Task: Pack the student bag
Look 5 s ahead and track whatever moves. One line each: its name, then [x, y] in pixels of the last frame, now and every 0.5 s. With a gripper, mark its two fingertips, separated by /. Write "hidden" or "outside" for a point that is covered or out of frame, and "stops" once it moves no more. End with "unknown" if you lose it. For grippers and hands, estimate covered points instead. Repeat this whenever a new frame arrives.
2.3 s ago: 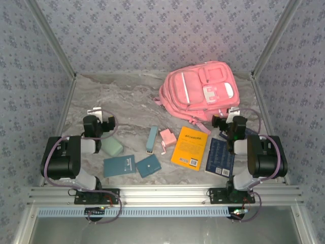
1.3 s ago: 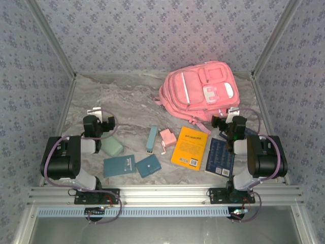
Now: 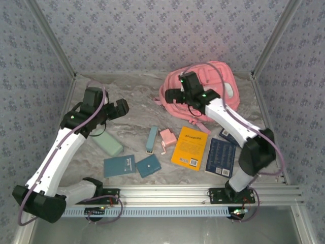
pink backpack: [199, 91] [199, 91] [199, 91] [194, 92] [176, 93] [154, 98] [155, 102] [160, 108] [161, 111] stops
robot's left gripper: [106, 112]/[124, 106] [105, 117]/[123, 112] [109, 118]/[127, 113] [107, 117]/[126, 113] [102, 117]/[121, 111] [96, 117]/[115, 110] [95, 117]/[114, 110] [98, 116]/[118, 110] [99, 120]/[118, 115] [100, 122]/[120, 117] [101, 122]/[120, 118]
robot's right gripper: [170, 95]/[188, 94] [167, 90]/[183, 86] [182, 86]/[191, 86] [179, 85]/[179, 85] [163, 78]/[163, 78] [139, 90]/[139, 90] [151, 84]/[151, 84] [153, 88]/[153, 88] [146, 103]/[146, 104] [143, 111]/[147, 112] [143, 114]/[146, 115]

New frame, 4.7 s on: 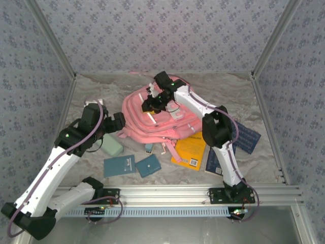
pink backpack: [162, 110] [162, 111] [162, 110] [166, 106] [167, 104] [168, 102] stops
robot's left gripper: [100, 122]/[120, 117] [101, 123]/[120, 118] [108, 124]/[125, 121] [131, 130]/[142, 131] [143, 127]/[153, 129] [148, 126]/[156, 128] [150, 123]/[156, 124] [152, 125]/[160, 126] [153, 126]/[159, 127] [154, 126]/[155, 127] [152, 126]/[152, 126]
robot's right gripper: [143, 112]/[146, 113] [144, 117]/[147, 117] [146, 114]/[146, 114] [151, 95]/[152, 95] [156, 88]/[156, 88] [158, 85]/[158, 86] [159, 86]/[159, 86] stops

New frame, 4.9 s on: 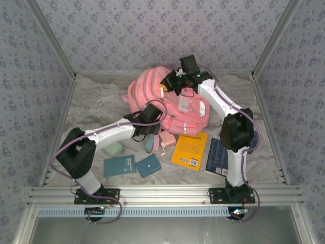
pink backpack: [169, 102] [170, 101] [171, 101] [171, 101] [171, 101] [171, 101] [172, 102] [172, 103] [172, 104] [173, 105] [176, 106]
robot's left gripper: [153, 126]/[153, 126] [149, 126]/[149, 126] [145, 126]/[152, 128] [149, 124]/[156, 127] [153, 123]/[159, 125] [156, 124]/[156, 124] [152, 122]/[152, 122] [146, 121]/[146, 121] [136, 114]/[136, 114] [136, 107]/[136, 107] [143, 103]/[143, 103]
robot's right gripper: [160, 86]/[160, 86] [163, 84]/[163, 84] [164, 84]/[164, 84] [164, 84]/[164, 84] [164, 83]/[164, 84] [164, 85]/[164, 86] [165, 87]/[165, 87] [162, 91]/[162, 91] [162, 92]/[162, 92] [158, 90]/[169, 91] [179, 107]/[189, 109]

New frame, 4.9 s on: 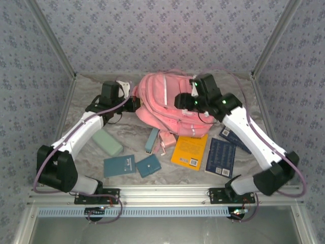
pink backpack: [174, 105] [184, 108] [187, 110] stops
robot's left gripper: [141, 102]/[141, 102] [156, 112]/[156, 112] [157, 126]/[157, 126] [157, 126]/[158, 127] [158, 127]/[159, 128] [157, 128]/[160, 128] [159, 127]/[159, 127] [159, 126]/[159, 126] [158, 128]/[158, 128] [155, 128]/[155, 128] [148, 121]/[148, 121]
robot's right gripper: [177, 102]/[188, 104] [176, 127]/[184, 128] [180, 132]/[189, 133] [180, 132]/[188, 133] [179, 132]/[188, 133] [179, 132]/[187, 133] [179, 130]/[189, 131] [173, 111]/[180, 112] [172, 111]/[172, 112] [180, 105]/[180, 105] [181, 106]/[181, 106]

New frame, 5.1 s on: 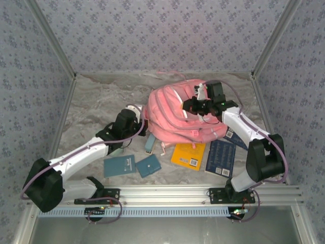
pink backpack: [185, 112] [186, 113] [190, 115] [191, 116] [192, 116] [192, 115] [192, 115] [193, 115] [196, 114] [200, 115] [203, 118]
pink crank pencil sharpener: [167, 139] [167, 140] [167, 144] stops
robot's left gripper: [146, 121]/[146, 121] [149, 121]/[149, 121] [158, 123]/[158, 123] [158, 128]/[158, 128] [159, 131]/[160, 131] [161, 131]/[163, 132] [160, 130]/[160, 130] [155, 125]/[155, 125] [156, 117]/[156, 117] [160, 116]/[160, 116] [170, 120]/[170, 120]
robot's right gripper: [182, 107]/[182, 107] [184, 102]/[193, 104] [171, 133]/[177, 125] [168, 132]/[169, 131] [170, 133]/[170, 133] [170, 133]/[170, 133] [172, 131]/[172, 131] [174, 128]/[174, 128] [185, 123]/[185, 123] [195, 122]/[196, 121] [186, 127]/[194, 116]

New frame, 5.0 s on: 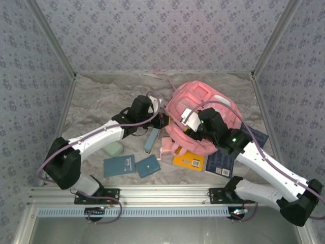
pink backpack: [203, 118] [204, 120] [205, 121] [207, 124] [206, 127] [201, 119] [182, 101] [156, 96] [149, 96] stops
robot's left gripper: [169, 120]/[170, 120] [172, 124]/[172, 124] [171, 122]/[171, 122] [172, 114]/[172, 114] [172, 107]/[172, 107] [155, 97]/[160, 95] [153, 115]/[158, 113] [155, 121]/[160, 118] [147, 111]/[154, 109] [135, 99]/[145, 100] [158, 103]/[168, 109]
robot's right gripper: [187, 127]/[194, 116] [181, 129]/[184, 123] [187, 122]/[187, 122] [199, 118]/[199, 118] [204, 117]/[204, 116] [202, 91]/[202, 91] [165, 69]/[165, 69] [147, 78]/[147, 77] [157, 87]/[157, 87] [165, 103]/[172, 94] [188, 95]/[199, 90]

